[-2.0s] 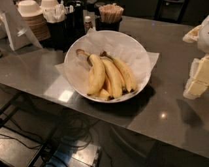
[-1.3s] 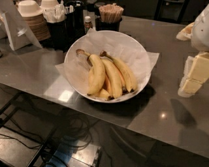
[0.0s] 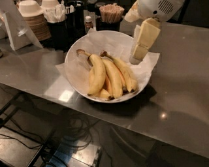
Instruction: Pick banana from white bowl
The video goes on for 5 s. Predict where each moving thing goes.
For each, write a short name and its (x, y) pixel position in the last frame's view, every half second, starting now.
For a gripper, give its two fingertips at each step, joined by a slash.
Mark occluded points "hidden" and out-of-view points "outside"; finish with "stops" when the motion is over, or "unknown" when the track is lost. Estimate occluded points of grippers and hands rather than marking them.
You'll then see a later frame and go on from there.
robot gripper: (134, 62)/(127, 19) (127, 61)/(124, 23) (120, 61)/(121, 27) (109, 56)/(116, 28) (98, 51)/(112, 29) (89, 62)/(108, 38) (79, 72)/(103, 47) (76, 76)/(102, 53) (78, 72)/(104, 51) (80, 68)/(106, 49) (78, 70)/(104, 53)

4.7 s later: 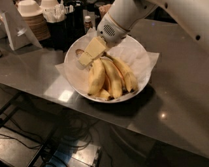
long-stemmed yellow banana: (97, 73) (97, 73) (98, 73) (98, 73) (98, 73) (99, 73) (99, 73) (98, 76) (93, 83) (93, 84) (95, 82)
robot gripper: (80, 66)/(106, 49) (76, 73)/(104, 54) (74, 76)/(102, 57) (73, 77)/(102, 58) (72, 78)/(102, 59) (72, 78)/(103, 60) (73, 79)/(104, 61) (77, 80)/(101, 64) (86, 79)/(95, 71) (86, 79)/(94, 73) (92, 69)/(98, 66)

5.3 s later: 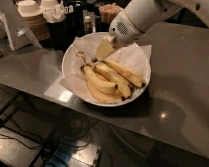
robot gripper: (98, 59)/(103, 59) (109, 43)/(114, 42) (112, 36)/(117, 35) (111, 36)/(120, 34) (106, 37)/(128, 32) (101, 39)/(127, 34) (96, 41)/(127, 35) (90, 47)/(124, 41) (86, 53)/(119, 46) (81, 58)/(114, 50) (78, 59)/(112, 52)

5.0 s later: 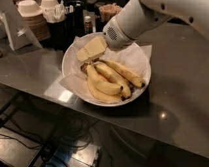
long-stemmed yellow banana: (100, 82) (100, 82) (100, 82) (100, 82) (100, 82) (100, 82) (100, 82) (100, 82) (102, 83) (107, 83) (117, 80)
robot gripper: (78, 59)/(112, 52) (83, 62)/(107, 56) (87, 63)/(100, 59) (79, 64)/(100, 59) (78, 66)/(100, 60) (77, 67)/(98, 61) (73, 68)/(97, 61) (79, 70)/(93, 64) (84, 72)/(92, 67) (93, 69)/(99, 66) (110, 59)/(115, 56)

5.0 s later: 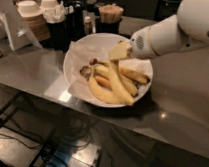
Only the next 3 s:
long-stemmed yellow banana: (117, 80) (141, 60) (166, 46) (180, 40) (179, 41) (178, 42) (159, 59)
robot gripper: (110, 59)/(115, 56) (140, 30)/(144, 28) outside outside outside outside (161, 20)/(164, 12)

